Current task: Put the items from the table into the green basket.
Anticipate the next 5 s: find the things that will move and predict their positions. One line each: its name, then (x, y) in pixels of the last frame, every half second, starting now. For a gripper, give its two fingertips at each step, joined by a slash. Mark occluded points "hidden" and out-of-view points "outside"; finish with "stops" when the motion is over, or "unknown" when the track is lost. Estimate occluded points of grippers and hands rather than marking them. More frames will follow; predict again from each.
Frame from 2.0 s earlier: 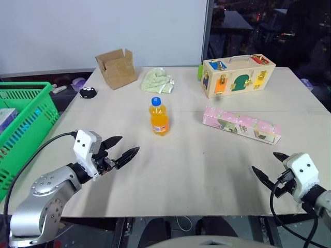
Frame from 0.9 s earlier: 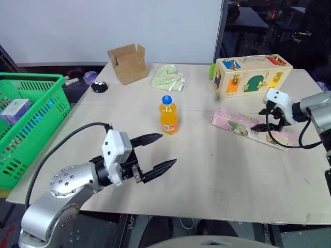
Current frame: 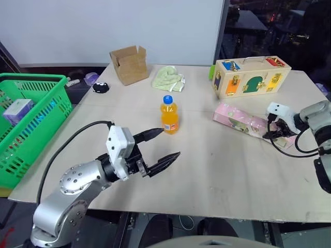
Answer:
long pink box: (252, 126) (223, 126) (195, 130) (195, 134) (142, 114) (63, 106) (13, 99) (6, 81) (7, 104) (9, 111) hidden
orange drink bottle with blue cap: (169, 116) (165, 116) (162, 117) (163, 116) hidden (197, 113) (209, 116) (202, 115) (181, 114) (182, 115) (165, 116)
left gripper: (164, 129)/(180, 152) (174, 117)/(188, 126) (182, 119)/(197, 127) (184, 123)/(194, 126) (137, 109)/(146, 110) (54, 100)/(61, 98) outside outside outside (78, 91)/(99, 101) (149, 106)/(164, 117)
right gripper: (262, 137)/(268, 125) (231, 149)/(239, 138) (207, 160)/(217, 145) (205, 166)/(217, 139) (196, 147)/(202, 126) (148, 141)/(154, 113) (122, 112)/(138, 87) (123, 103)/(142, 79) (131, 105)/(149, 82) (165, 116)/(179, 95) (205, 137)/(220, 117)

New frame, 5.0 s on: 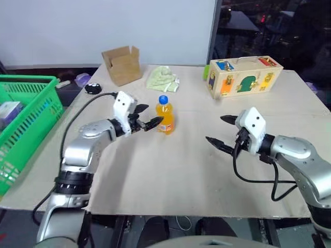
long pink box: hidden hidden hidden hidden hidden hidden (28, 105) (12, 111) (9, 113) (9, 113) (7, 118)
orange drink bottle with blue cap: (165, 116) (155, 118) (141, 110) (126, 101) (29, 92) (15, 101) (4, 110) (6, 127) (8, 136) (13, 146) (13, 155)
left gripper: (149, 106)/(164, 117) (151, 109)/(170, 120) (139, 102)/(156, 110) (128, 95)/(143, 99) (38, 82)/(51, 79) outside (0, 92)/(3, 90) (1, 105)/(9, 107) (2, 111)/(13, 114) (16, 97)/(33, 102) (67, 98)/(91, 104)
right gripper: (205, 137)/(220, 117) (209, 143)/(225, 123) (198, 141)/(212, 119) (186, 139)/(200, 115) (162, 136)/(171, 107) (153, 130)/(163, 100) (146, 125)/(156, 94) (146, 123)/(157, 93) (152, 126)/(162, 96) (156, 128)/(167, 100) (184, 133)/(197, 110)

